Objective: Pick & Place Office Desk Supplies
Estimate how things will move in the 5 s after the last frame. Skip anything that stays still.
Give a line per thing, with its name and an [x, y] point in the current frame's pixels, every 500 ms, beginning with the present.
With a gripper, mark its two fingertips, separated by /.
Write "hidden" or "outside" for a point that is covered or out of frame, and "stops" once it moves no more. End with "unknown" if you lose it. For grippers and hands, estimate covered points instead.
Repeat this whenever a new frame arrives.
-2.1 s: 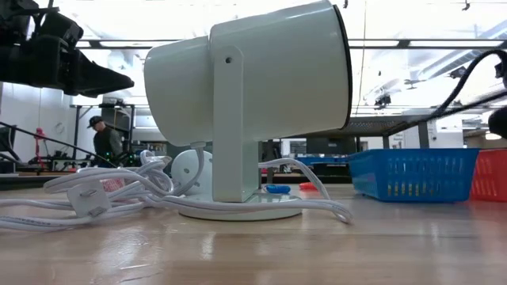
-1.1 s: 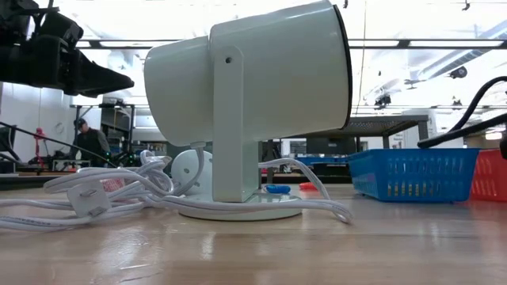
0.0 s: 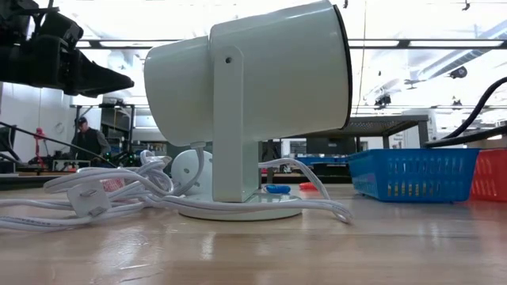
robot's right gripper: outside outside outside outside outside outside [486, 168]/[489, 169] outside outside outside outside

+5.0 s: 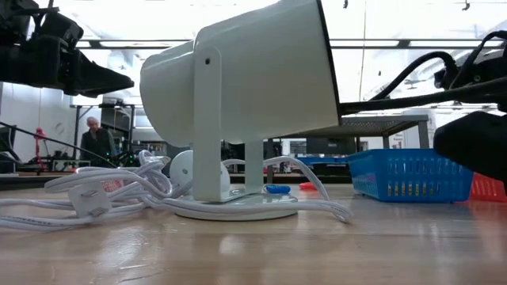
yellow Crayola crayon box: hidden hidden hidden hidden hidden [493, 198] [492, 202] [492, 207] [497, 208] stops
robot's right gripper: outside outside outside outside [480, 190]/[480, 190] [470, 188]/[470, 188] [458, 181]/[463, 177] [441, 182]/[448, 178] [448, 203]/[454, 197] [455, 204]/[458, 198] [457, 202]/[457, 201]

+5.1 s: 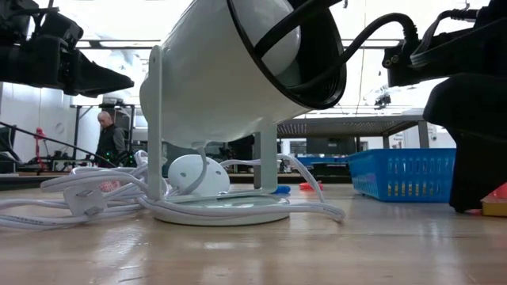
yellow Crayola crayon box: [499, 207] [494, 192] [488, 173] [483, 153] [479, 139] [471, 139] [468, 132] [471, 115] [479, 100] [490, 87] [494, 102]
robot's right gripper: [457, 202]/[457, 202] [452, 175]/[452, 175] [442, 139]/[442, 139] [438, 115]/[438, 115] [440, 95]/[440, 95] [445, 76]/[445, 76] [456, 64]/[456, 64] [463, 60]/[463, 60] [489, 30]/[489, 30] [493, 29]/[493, 29] [497, 59]/[497, 59]

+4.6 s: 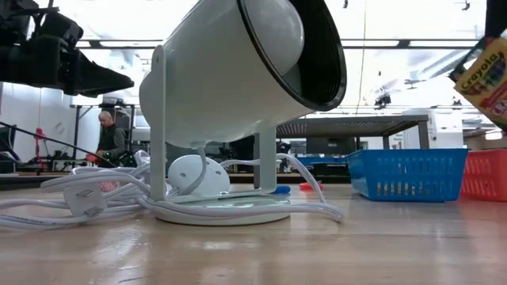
yellow Crayola crayon box: [493, 84] [494, 107] [494, 122] [497, 133] [496, 139] [494, 142] [494, 142] hidden [505, 152] [504, 162] [502, 167]
robot's right gripper: [495, 36]/[495, 36] [495, 66]/[495, 66] [496, 81]/[496, 81] [502, 97]/[502, 97] [505, 105]/[505, 105] [499, 112]/[499, 112] [490, 116]/[490, 116] outside outside [496, 140]/[497, 140] [485, 148]/[485, 148]

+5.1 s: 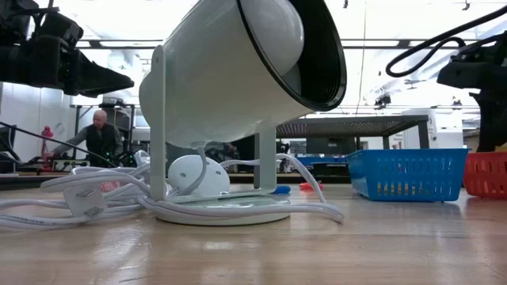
yellow Crayola crayon box: [501, 168] [499, 169] [498, 180] stops
robot's right gripper: [485, 149]/[485, 149] [481, 148]/[481, 148] [476, 147]/[486, 149] [470, 127]/[480, 128] [394, 42]/[398, 46] [377, 19]/[381, 22] [338, 6]/[337, 11] [329, 13]/[329, 16] stops

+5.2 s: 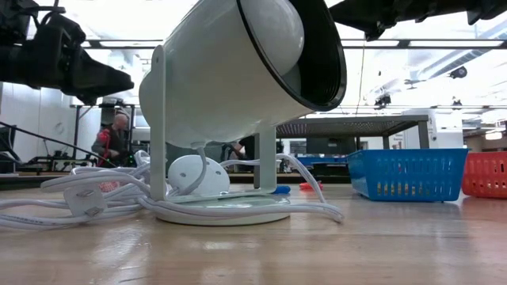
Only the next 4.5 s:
robot's left gripper: [133, 85]/[130, 79] [134, 93]/[134, 86] [128, 94]/[132, 89] [48, 101]/[56, 97] outside outside outside outside outside outside

